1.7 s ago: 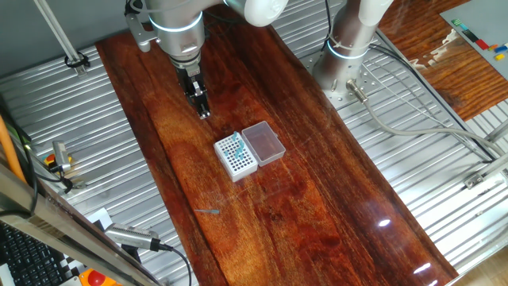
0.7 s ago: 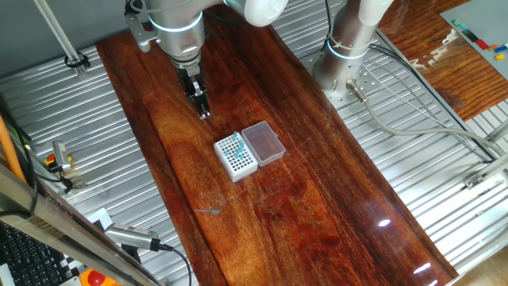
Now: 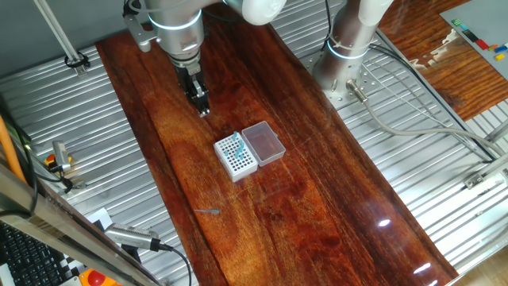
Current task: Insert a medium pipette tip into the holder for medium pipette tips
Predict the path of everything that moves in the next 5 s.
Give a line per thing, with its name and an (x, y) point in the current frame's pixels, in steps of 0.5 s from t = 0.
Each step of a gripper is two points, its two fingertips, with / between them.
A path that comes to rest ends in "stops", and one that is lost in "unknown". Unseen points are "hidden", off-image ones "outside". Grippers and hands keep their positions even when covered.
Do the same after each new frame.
gripper: (202, 113)/(190, 95) (198, 109)/(194, 102) (196, 105)/(196, 105) (198, 104)/(198, 104) (187, 116)/(187, 116) (185, 125)/(185, 125) (186, 124)/(186, 124) (186, 127)/(186, 127) (192, 153)/(192, 153) (195, 162)/(195, 162) (197, 170)/(197, 170)

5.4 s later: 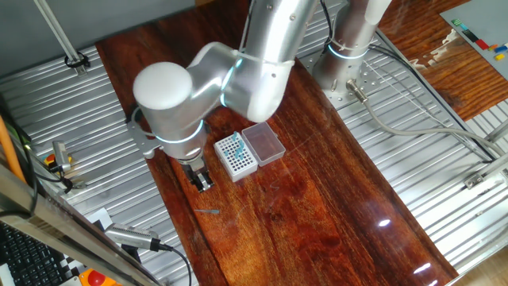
gripper: (201, 184)/(201, 184) (200, 182)/(200, 182) (200, 181)/(200, 181) (203, 193)/(203, 193) (206, 209)/(206, 209) (206, 210)/(206, 208) (208, 211)/(207, 204) (209, 213)/(207, 206) (210, 212)/(208, 206) (210, 211)/(208, 205) (211, 215)/(209, 209)

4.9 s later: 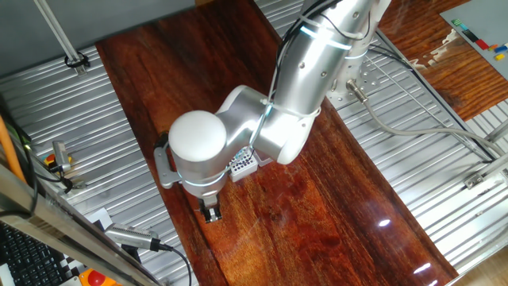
translucent blue pipette tip: (209, 211) (209, 211) (209, 211) (209, 211) (208, 207) (208, 207) (208, 207) (209, 206) (210, 204) (212, 200) (212, 199)
gripper: (211, 214)/(209, 208) (212, 217)/(210, 211) (215, 215)/(212, 209) (216, 210)/(213, 204) (218, 203)/(215, 197) (217, 206)/(214, 200) (217, 206)/(214, 200) (217, 203)/(216, 201) (218, 195)/(217, 193) stops

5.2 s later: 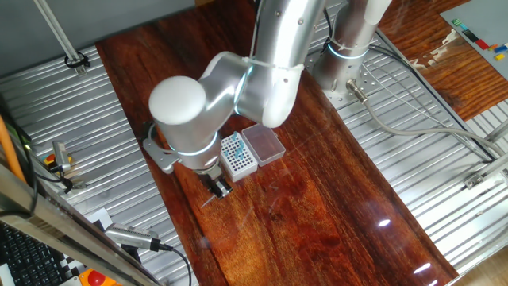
translucent blue pipette tip: (212, 199) (213, 176) (212, 158) (212, 146) (213, 140) (214, 131) (215, 126) (216, 123) stops
gripper: (219, 192)/(218, 191) (220, 170)/(218, 168) (217, 142)/(216, 141) (217, 138)/(216, 137) (221, 132)/(220, 131) (218, 120)/(217, 119) (217, 114)/(215, 113) (219, 113)/(217, 113) (223, 118)/(221, 118) (223, 116)/(221, 115) (223, 112)/(221, 111)

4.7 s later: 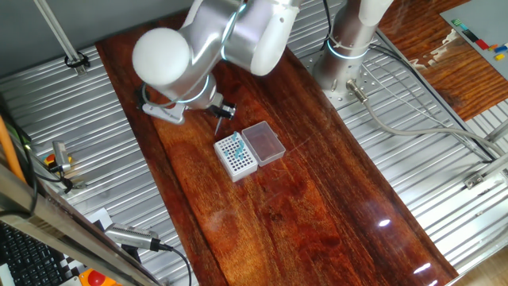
translucent blue pipette tip: (218, 124) (218, 123) (221, 122) (222, 124) (223, 127) (225, 130) stops
gripper: (223, 113)/(221, 112) (222, 112)/(220, 112) (225, 111)/(223, 111) (226, 113)/(224, 112) (226, 116)/(224, 116) (227, 119)/(225, 119) stops

